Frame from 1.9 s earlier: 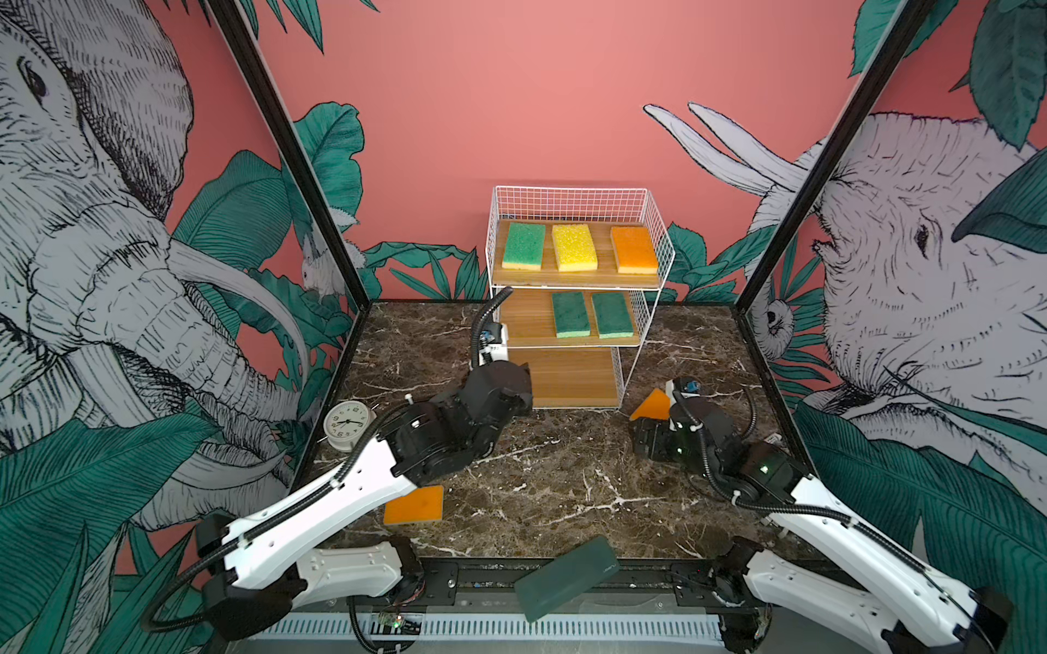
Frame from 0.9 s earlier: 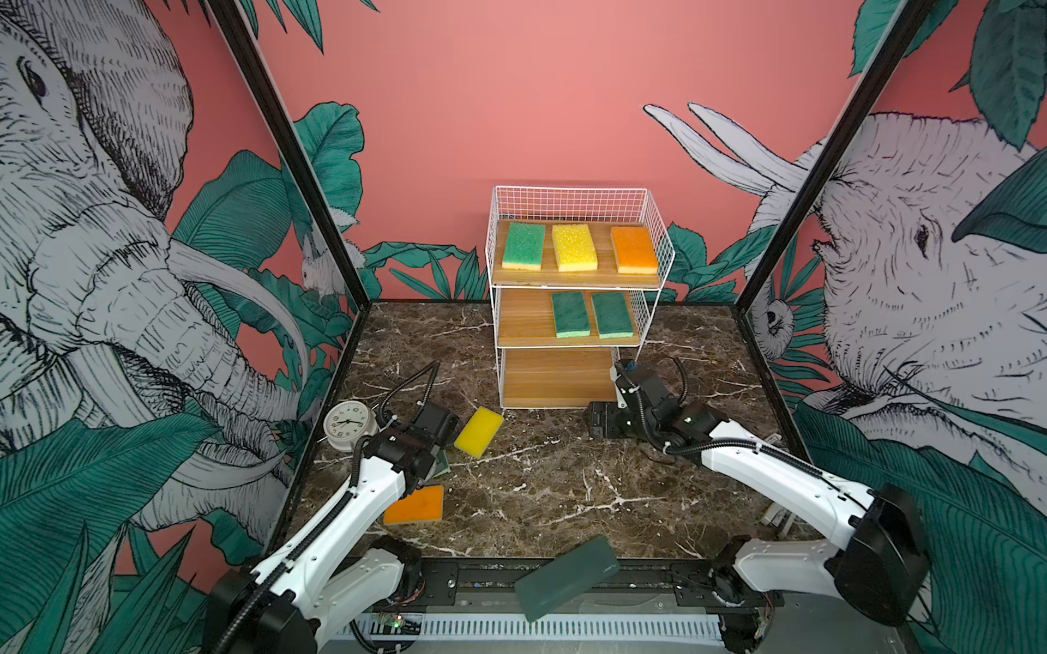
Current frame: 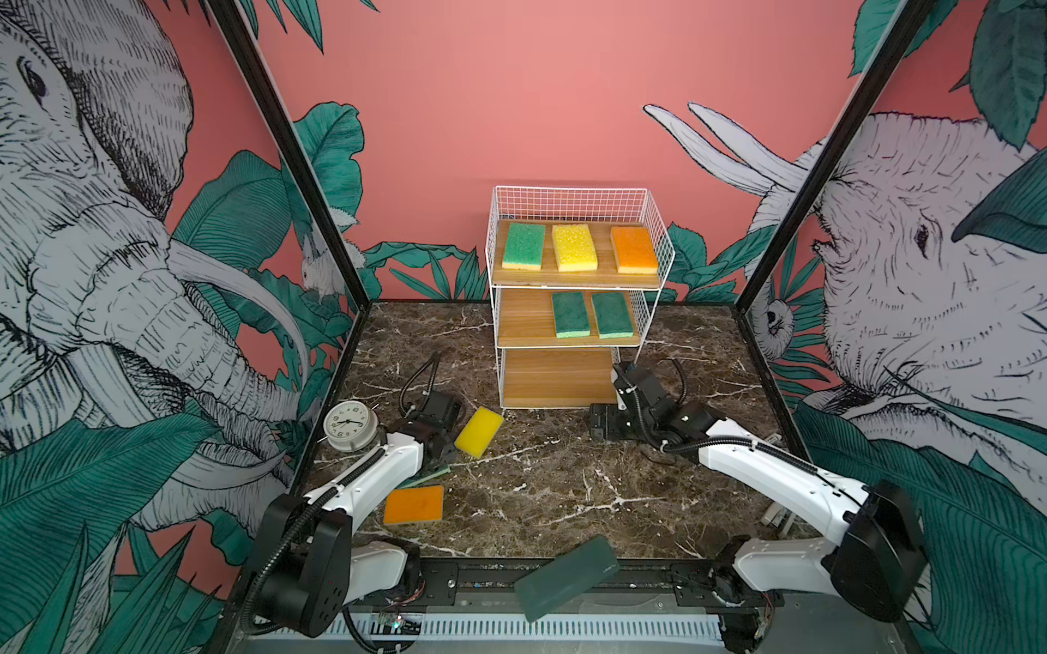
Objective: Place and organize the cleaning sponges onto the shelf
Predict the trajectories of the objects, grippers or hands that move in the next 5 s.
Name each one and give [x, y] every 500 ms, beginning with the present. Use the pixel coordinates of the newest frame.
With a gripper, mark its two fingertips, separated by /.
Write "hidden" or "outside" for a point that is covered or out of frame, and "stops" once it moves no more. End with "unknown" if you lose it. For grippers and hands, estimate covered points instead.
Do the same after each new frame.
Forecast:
left gripper: [419, 448]/[440, 461] [432, 452]/[452, 465] [428, 449]/[449, 462] [418, 446]/[435, 460] [412, 441]/[421, 459] [405, 441]/[406, 461] [424, 430]/[410, 456] [435, 402]/[419, 425] [432, 423]/[411, 446] [440, 434]/[417, 461] [440, 428]/[417, 457]

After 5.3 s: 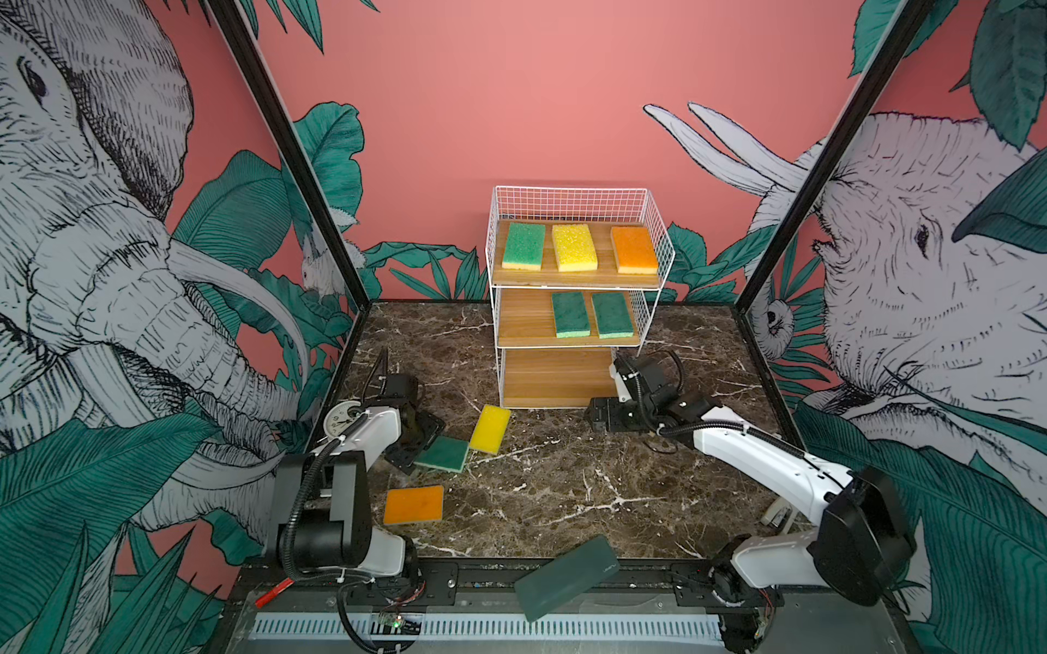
green sponge: [442, 453] [442, 448] [443, 450] [435, 431] [433, 414] [436, 401] [438, 397] stops
left gripper: [440, 425]/[417, 455] [443, 415]/[417, 445] [456, 425]/[429, 451] [454, 410]/[426, 428] [458, 394]/[430, 405] [460, 395]/[436, 404] [457, 407]/[441, 421] [454, 406]/[440, 419] [456, 400]/[440, 413] stops
right gripper: [589, 405]/[591, 425] [591, 405]/[592, 425] [594, 405]/[595, 425] [597, 405]/[599, 425] [599, 405]/[600, 425] [601, 409]/[602, 428] [604, 415]/[605, 434] stops

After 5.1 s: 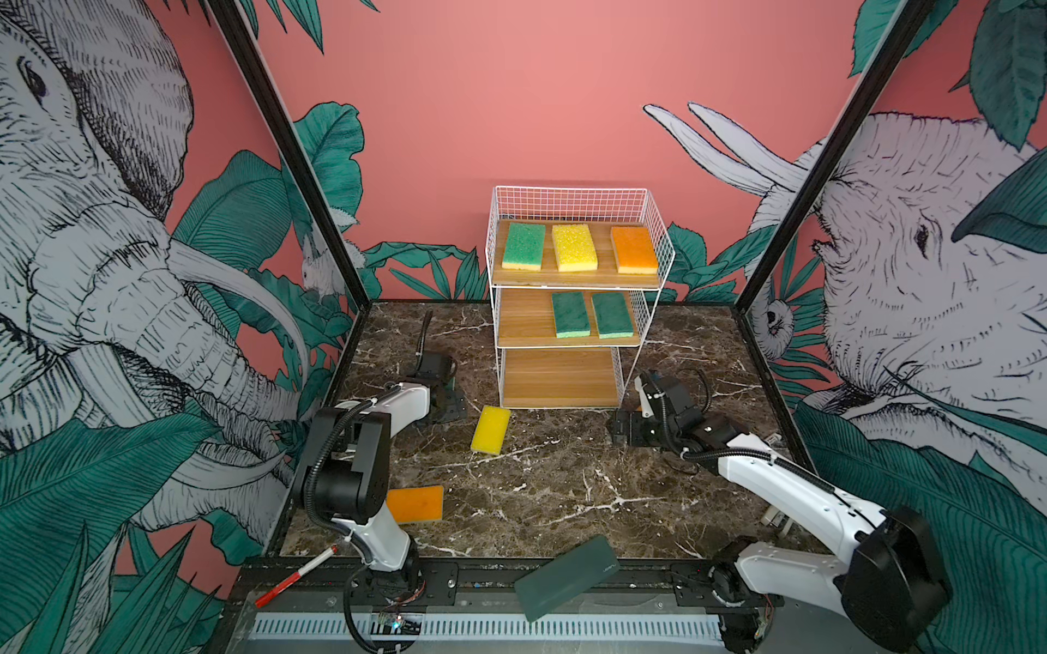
green sponge: [440, 394] [440, 394] [444, 387] [452, 386] [501, 389] [522, 342] [530, 324] [527, 317] stops
left gripper: [461, 401]/[445, 412] [461, 399]/[445, 410] [457, 396]/[445, 406] [453, 404]/[447, 414] [497, 405]/[491, 415] [520, 360]/[515, 371] [528, 340]/[525, 352] [527, 335]/[524, 346] stops
right gripper: [610, 419]/[612, 438] [610, 419]/[612, 438] [617, 422]/[619, 441] [627, 425]/[628, 445] [631, 427]/[633, 446] stops

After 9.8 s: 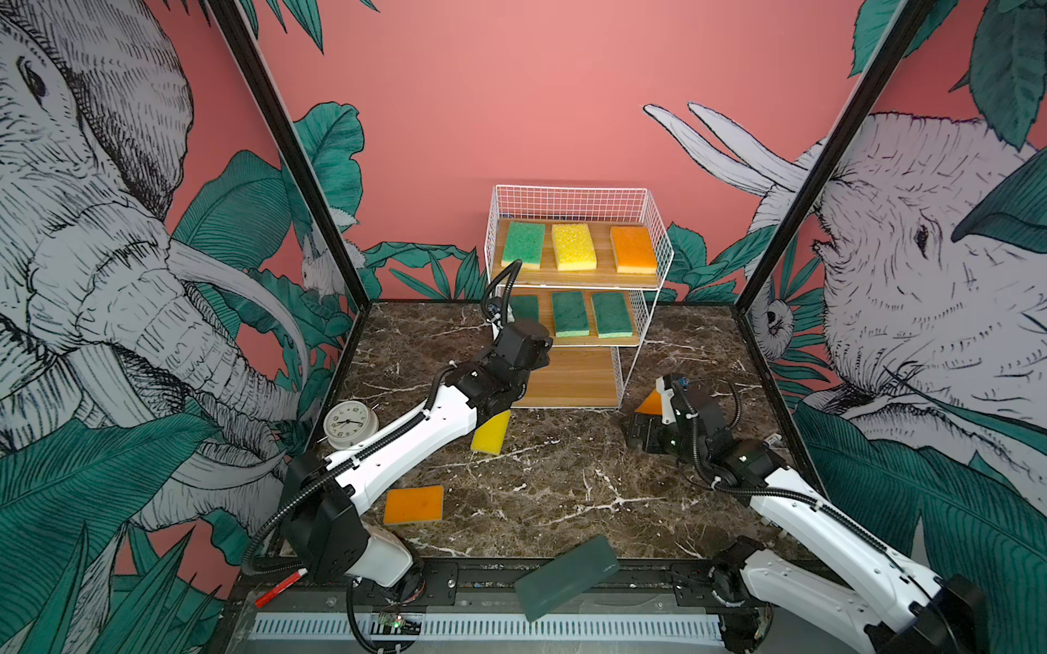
left gripper: [528, 334]/[519, 342] [532, 332]/[522, 340] [534, 330]/[522, 340] [535, 330]/[522, 338] [541, 338]/[525, 345] [519, 372]/[498, 375] [479, 391]/[459, 395] [441, 388]/[437, 404] [425, 378]/[430, 398] [424, 372]/[429, 392] [423, 369]/[429, 389]

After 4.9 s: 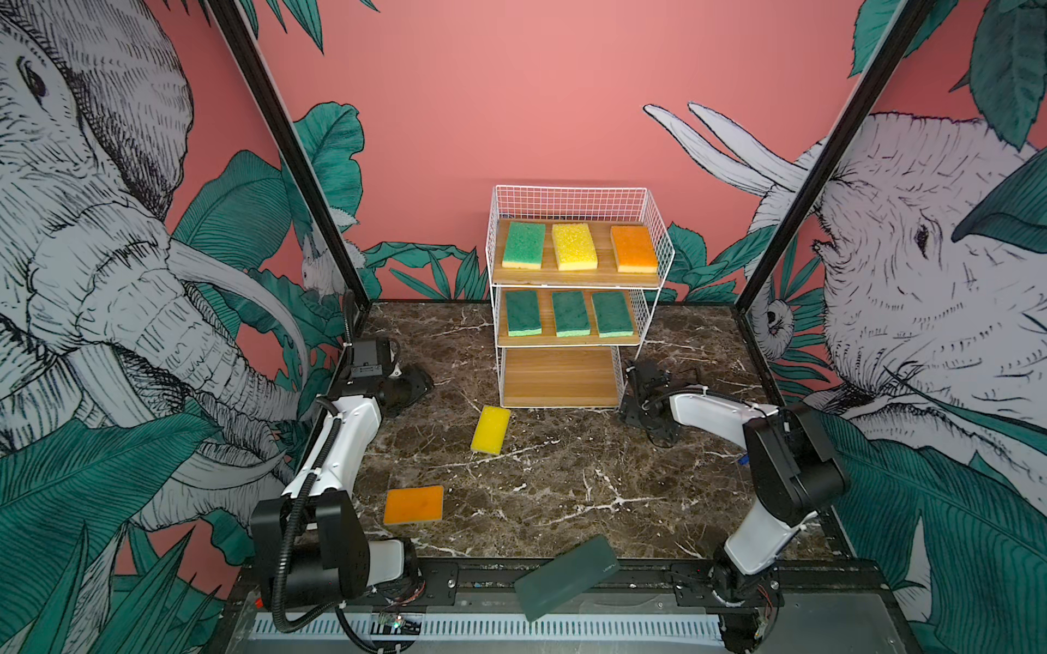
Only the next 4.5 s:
orange sponge: hidden hidden hidden hidden hidden [637, 415] [602, 410] [578, 378] hidden hidden
right gripper: [622, 404]/[630, 423] [631, 409]/[639, 428] [641, 415]/[649, 432] [644, 422]/[649, 434] [645, 424]/[647, 437] [638, 426]/[638, 439] [603, 422]/[605, 435] [576, 386]/[576, 399] [577, 377]/[577, 390] [579, 368]/[579, 381]

